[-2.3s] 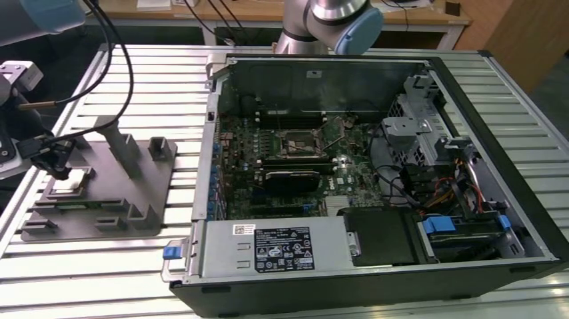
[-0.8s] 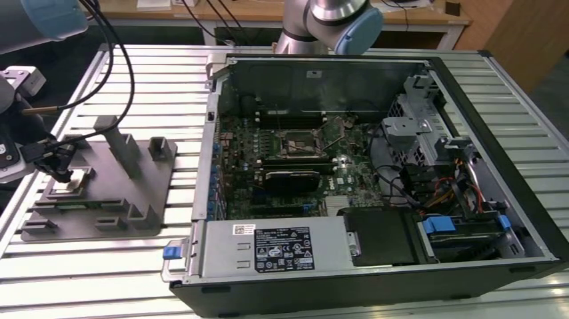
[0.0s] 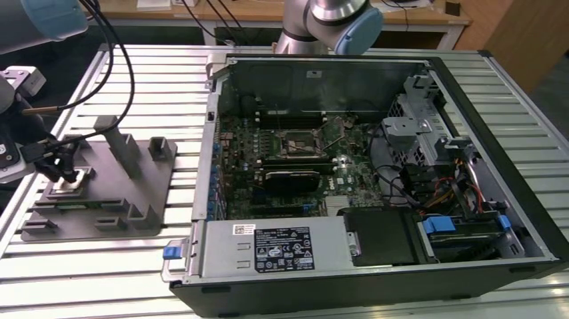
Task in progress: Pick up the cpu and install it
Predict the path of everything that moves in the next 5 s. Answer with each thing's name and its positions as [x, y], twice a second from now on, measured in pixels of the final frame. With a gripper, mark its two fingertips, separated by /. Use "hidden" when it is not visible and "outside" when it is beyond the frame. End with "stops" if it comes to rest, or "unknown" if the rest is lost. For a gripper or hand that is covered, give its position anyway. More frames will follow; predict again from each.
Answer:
gripper: [71, 180]/[60, 180] [76, 180]/[54, 179] [79, 180]/[50, 179] [79, 180]/[51, 179] [81, 180]/[53, 180] stops

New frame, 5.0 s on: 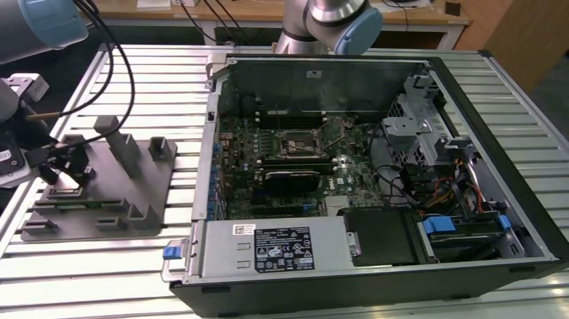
silver CPU chip: [68, 182] [68, 182] [68, 182] [68, 182] [68, 182] [68, 182] [67, 179] [63, 175] [61, 172] [58, 169] [55, 165]
gripper: [83, 182]/[56, 182] [83, 183]/[56, 183] [84, 183]/[57, 183] [84, 184]/[57, 184] [83, 184]/[58, 184] [83, 184]/[58, 184] [82, 183]/[58, 183] [78, 178]/[52, 178] [75, 175]/[50, 175] [73, 173]/[47, 173] [70, 169]/[44, 169]

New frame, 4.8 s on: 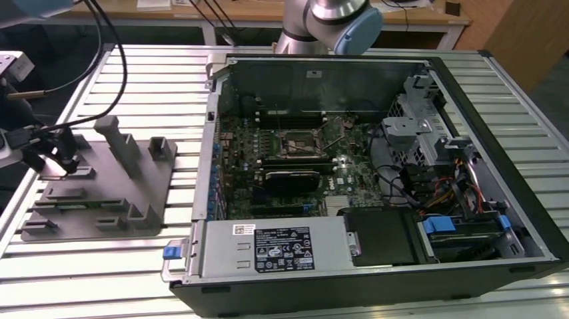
silver CPU chip: [56, 167] [54, 164] [51, 161] [49, 158] [46, 156] [44, 153] [41, 151] [38, 148] [35, 145] [31, 142] [27, 137]
gripper: [71, 171]/[45, 171] [69, 168]/[42, 168] [66, 165]/[39, 165] [64, 163]/[37, 163] [62, 160]/[34, 160] [60, 158]/[32, 158] [57, 155]/[29, 155] [55, 153]/[27, 153] [53, 150]/[24, 150] [49, 146]/[20, 146] [45, 142]/[16, 142]

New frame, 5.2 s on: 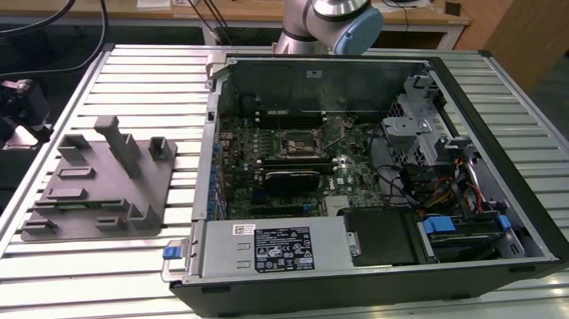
silver CPU chip: [25, 136] [20, 131] [16, 126] [12, 121] [6, 115] [3, 110] [1, 106] hidden hidden hidden hidden
gripper: [44, 140]/[14, 140] [40, 136]/[10, 136] [37, 132]/[6, 132] [33, 127]/[1, 127] [28, 122]/outside [24, 117]/outside [18, 111]/outside [13, 105]/outside [8, 100]/outside stops

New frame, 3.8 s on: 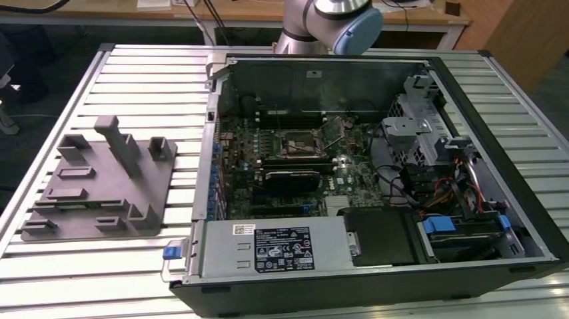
silver CPU chip: hidden hidden hidden hidden hidden hidden hidden [5, 90] [10, 90] [15, 90] [20, 90]
gripper: [10, 102]/outside [7, 98]/outside [7, 98]/outside [8, 98]/outside [10, 98]/outside [15, 97]/outside [20, 97]/outside [26, 97]/outside [30, 97]/outside [34, 97]/outside [40, 97]/[5, 97]

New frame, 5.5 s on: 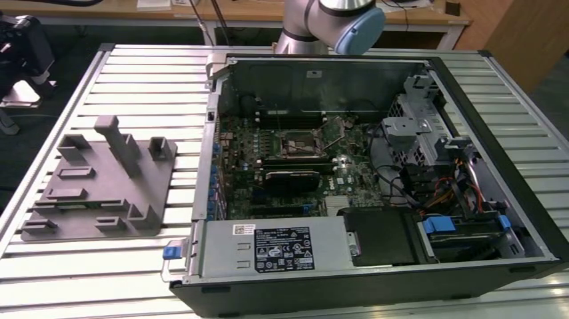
silver CPU chip: [26, 90] [33, 90] [40, 89] [48, 89] [57, 89] [65, 89] [74, 88] [83, 88] [92, 88] [100, 88] [108, 88]
gripper: [47, 97]/[12, 97] [53, 97]/[19, 97] [61, 97]/[27, 97] [69, 97]/[34, 97] [77, 97]/[43, 97] [85, 97]/[51, 97] [93, 97]/[59, 97] [102, 97]/[68, 97] [110, 97]/[77, 96] [119, 96]/[85, 96] [129, 96]/[95, 96]

